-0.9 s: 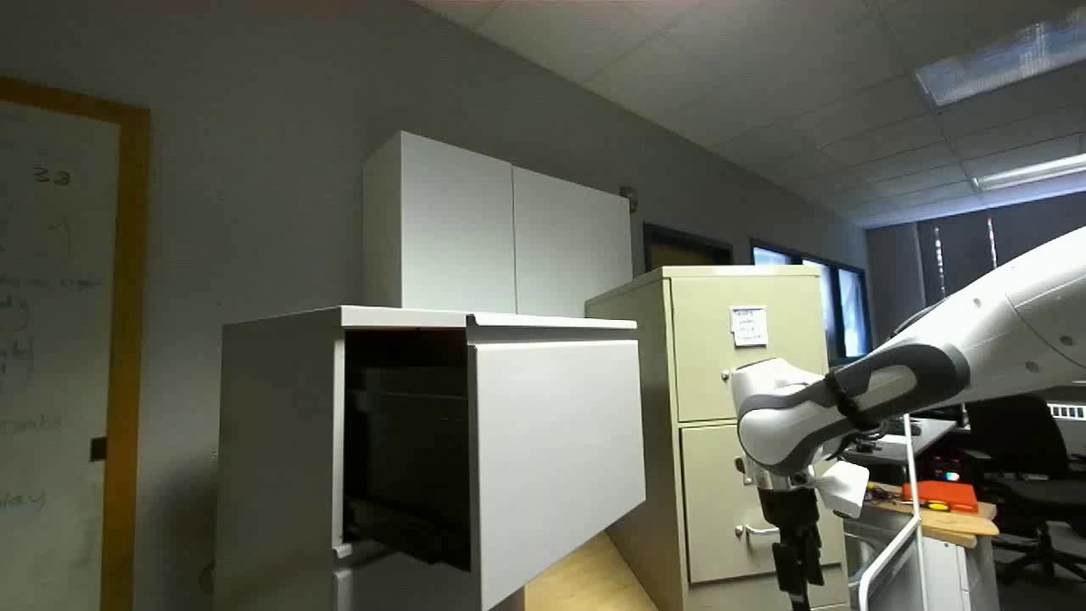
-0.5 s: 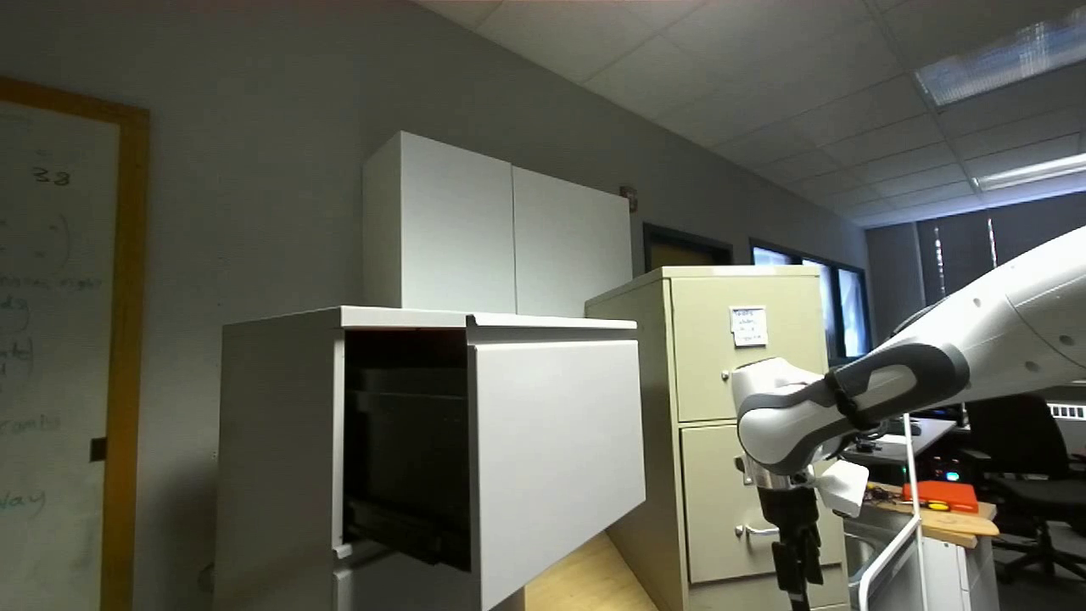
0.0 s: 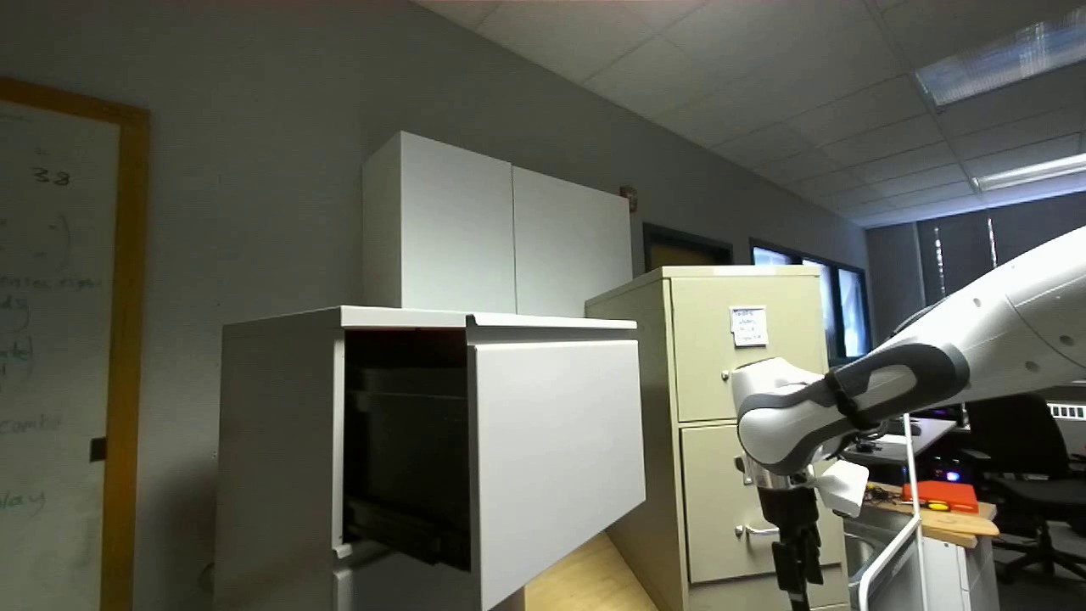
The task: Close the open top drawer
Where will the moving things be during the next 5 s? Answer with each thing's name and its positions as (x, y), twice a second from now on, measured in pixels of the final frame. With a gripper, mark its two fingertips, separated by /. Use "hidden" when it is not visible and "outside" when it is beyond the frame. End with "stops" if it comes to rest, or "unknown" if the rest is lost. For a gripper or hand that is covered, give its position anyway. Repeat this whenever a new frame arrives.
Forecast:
white-fronted cabinet drawer: (495, 448) (495, 448) (495, 448) (495, 448) (495, 448) (495, 448) (493, 448) (479, 445) (455, 440) (432, 436) (417, 433)
gripper: (817, 585)/outside (813, 584)/outside (772, 549)/(761, 579) (722, 492)/(714, 506) (670, 444)/(669, 445) (631, 427)/(629, 429) (599, 415)/(596, 416) (573, 415)/(570, 416) (535, 413)/(533, 414) (502, 419)/(500, 420) (479, 423)/(476, 424)

